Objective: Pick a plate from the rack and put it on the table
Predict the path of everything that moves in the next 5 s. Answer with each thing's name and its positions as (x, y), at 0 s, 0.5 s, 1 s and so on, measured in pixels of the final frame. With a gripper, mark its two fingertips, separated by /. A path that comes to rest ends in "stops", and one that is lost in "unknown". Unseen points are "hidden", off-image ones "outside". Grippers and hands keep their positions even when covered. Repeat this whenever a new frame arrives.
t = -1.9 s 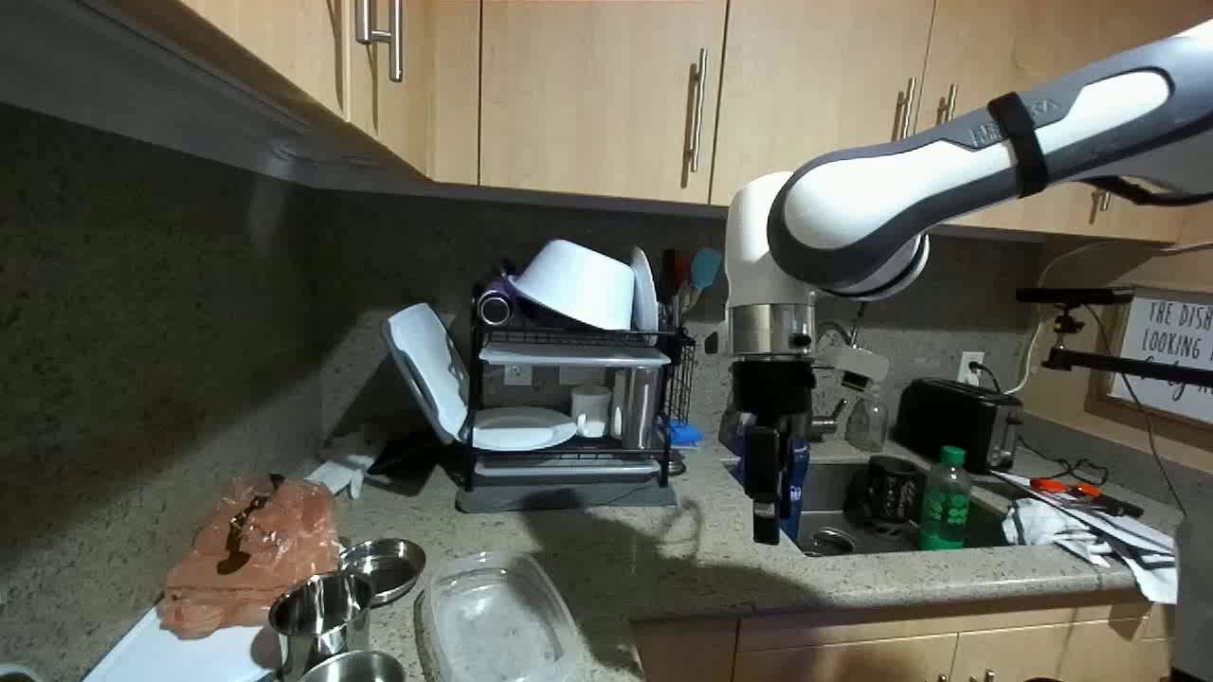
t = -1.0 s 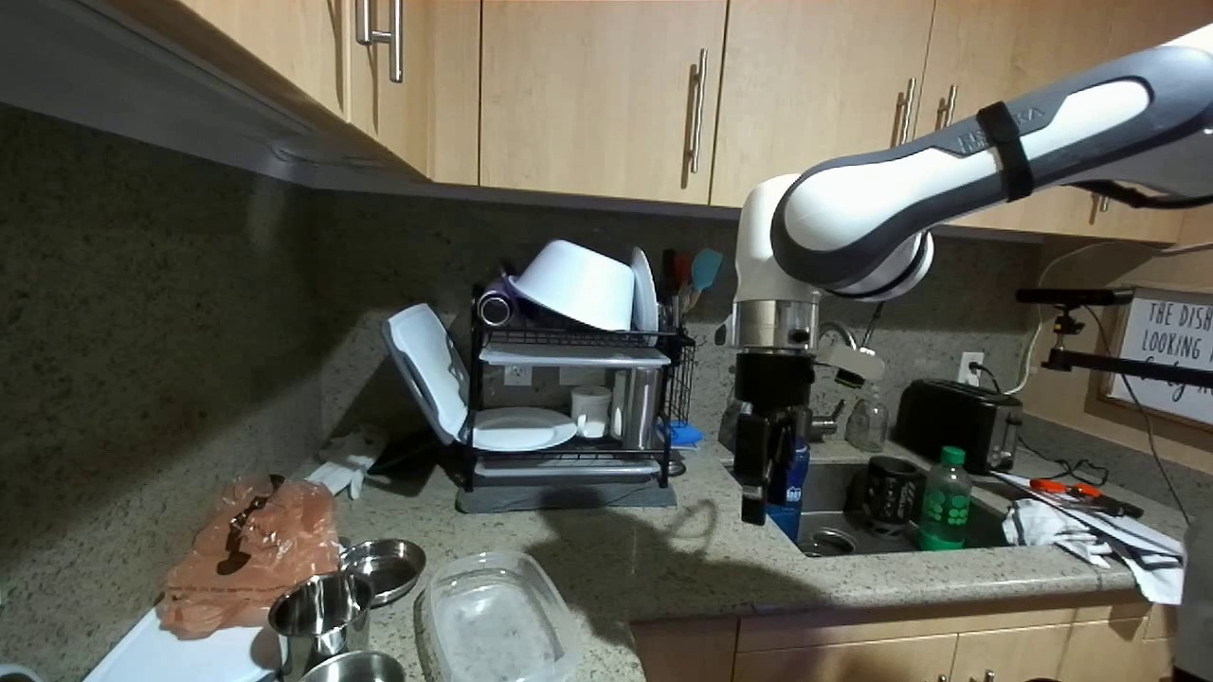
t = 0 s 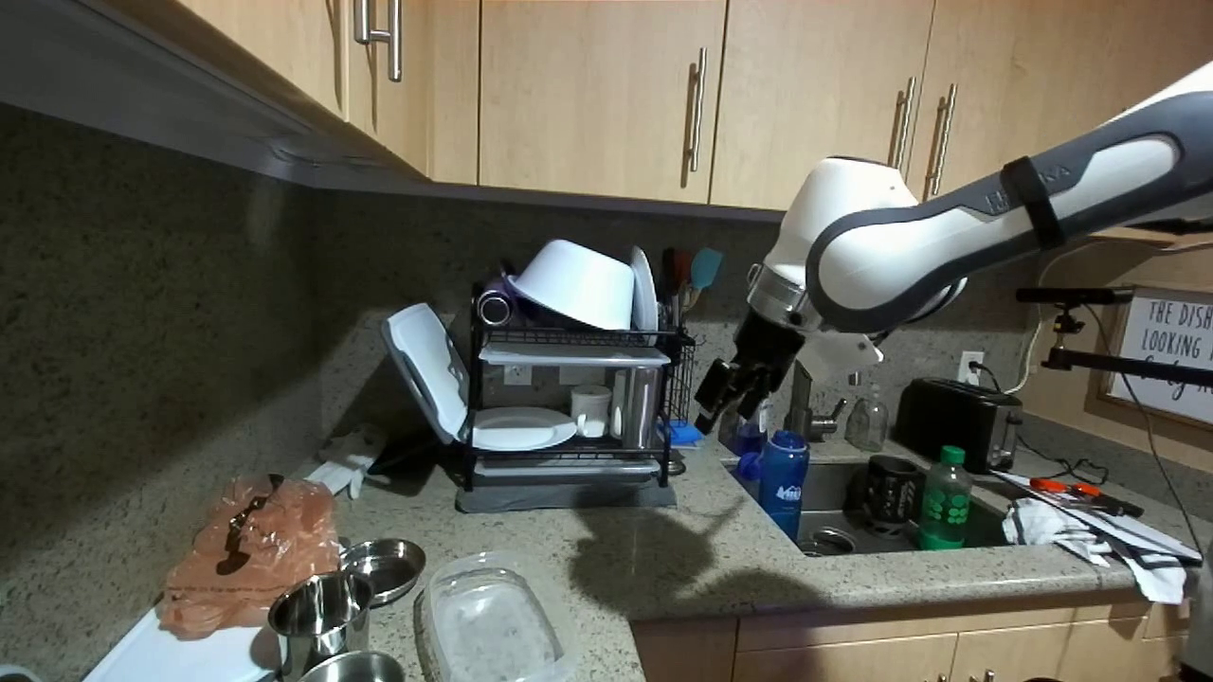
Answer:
gripper: (740, 414)/(703, 429) (754, 398)/(706, 403) (756, 377)/(707, 379) (765, 324)/(719, 329) (761, 312)/(717, 317) (767, 292)/(722, 296) (747, 259)/(703, 261) (724, 245)/(682, 246) (723, 248)/(681, 248) (704, 248)/(663, 249) (681, 262)/(640, 263)

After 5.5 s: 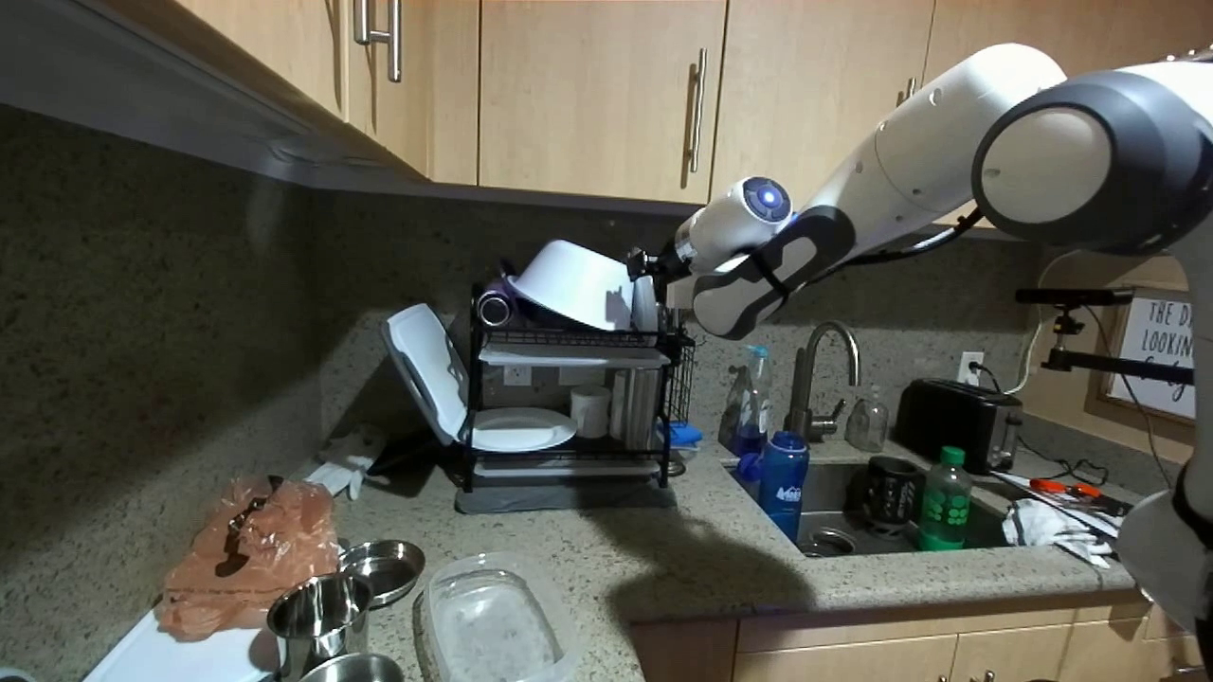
gripper: (672, 274)/(633, 275) (669, 278)/(629, 277) (670, 280)/(630, 279) (670, 282)/(630, 281) (671, 285)/(633, 283) (664, 287)/(649, 285) (663, 285)/(660, 284) (677, 289)/(651, 286) stops

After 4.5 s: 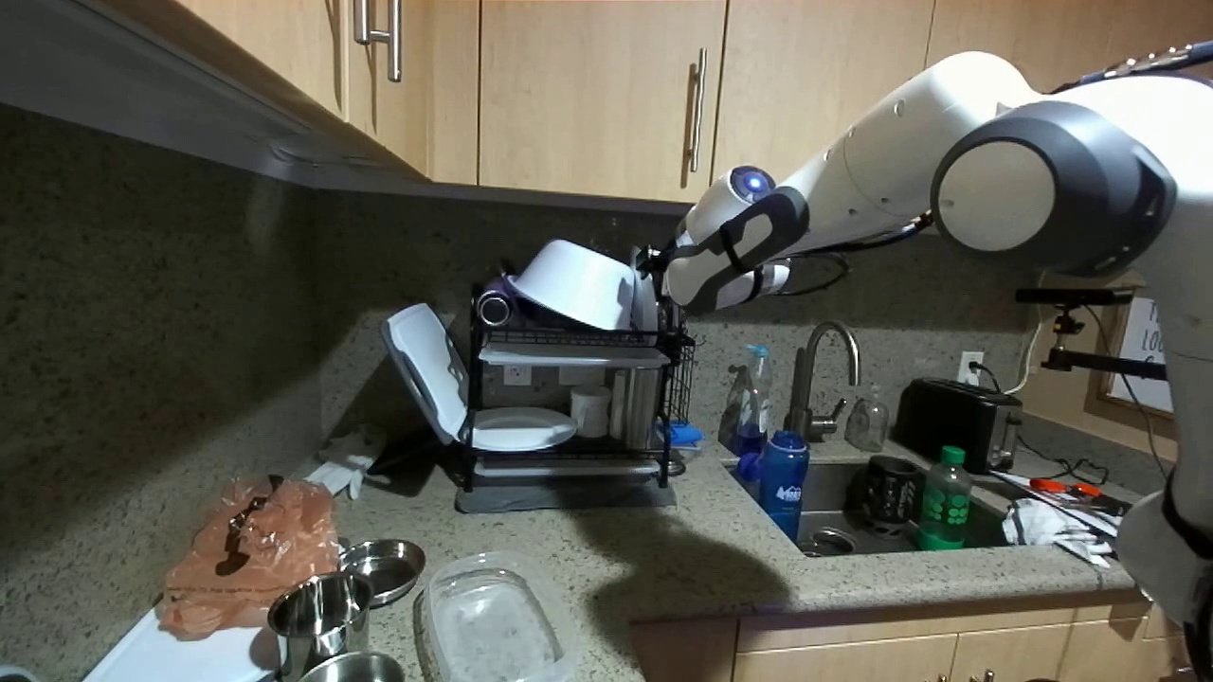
gripper: (683, 278)/(644, 273) (666, 282)/(650, 281) (659, 281)/(655, 280) (659, 278)/(655, 278) (658, 265)/(655, 265) (656, 255)/(653, 255) (652, 255)/(649, 255) (646, 253)/(643, 253) stops

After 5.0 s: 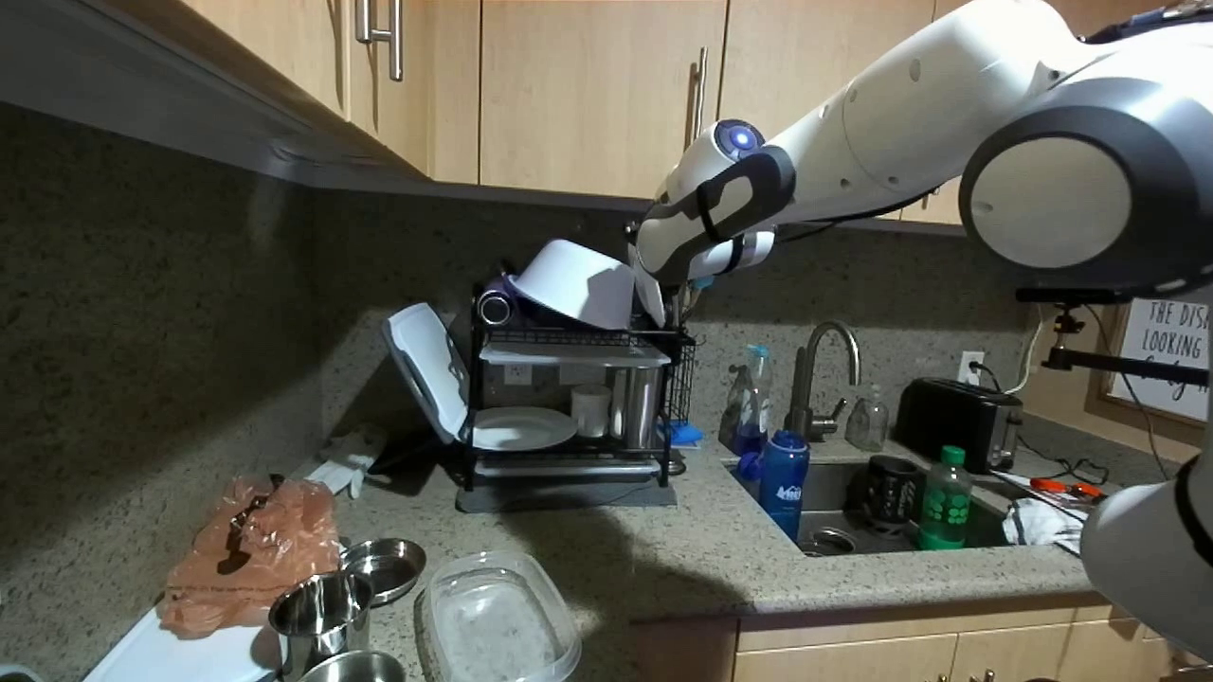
small white plate: (646, 277) (647, 274) (649, 275) (653, 283) (654, 284) (653, 280) (656, 286) (654, 295) (653, 300) stops
gripper: (643, 244)/(641, 245) (644, 238)/(641, 239) (643, 239)/(641, 240) (646, 249)/(644, 250) (647, 251)/(644, 252) (644, 249)/(641, 250) (646, 255)/(643, 256) (645, 266)/(642, 267) stops

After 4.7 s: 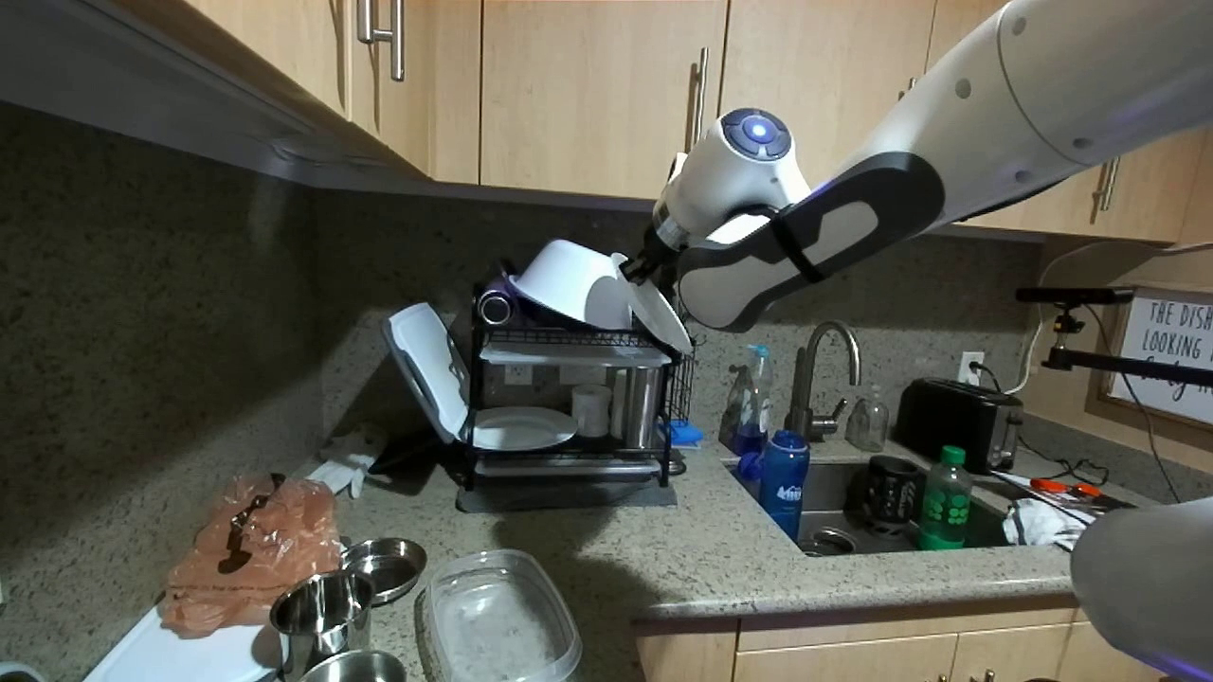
small white plate: (652, 303) (652, 306) (651, 312) (641, 334) (635, 361) (642, 392) (651, 417) (657, 435) (660, 452) (645, 461) (636, 474)
gripper: (640, 276)/(638, 277) (644, 276)/(641, 277) (642, 277)/(640, 278) (631, 298)/(628, 299) (617, 327)/(614, 329) (625, 365)/(622, 367) (630, 394)/(628, 397) (632, 412)/(630, 415) (635, 430)/(633, 432) (617, 444)/(615, 447) (609, 450)/(608, 453)

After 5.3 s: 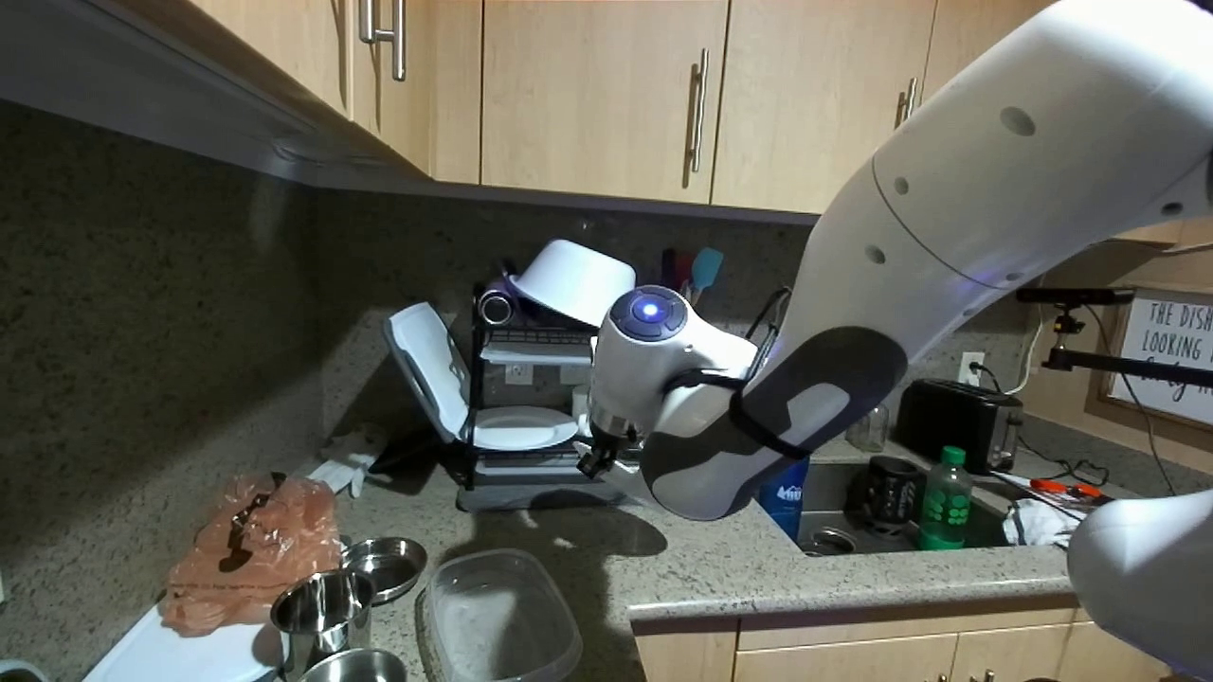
small white plate: (635, 479) (645, 489) (655, 500) (662, 509) (663, 514) (663, 517) (662, 517) (664, 517) stops
gripper: (606, 460)/(604, 462) (610, 480)/(608, 483) (627, 481)/(625, 483) (631, 488)/(629, 491) (631, 492)/(629, 494) (629, 496)/(627, 499) (626, 498)/(624, 501) (624, 499)/(622, 502) (623, 501)/(621, 504) (622, 502)/(621, 505) (622, 510)/(618, 519)

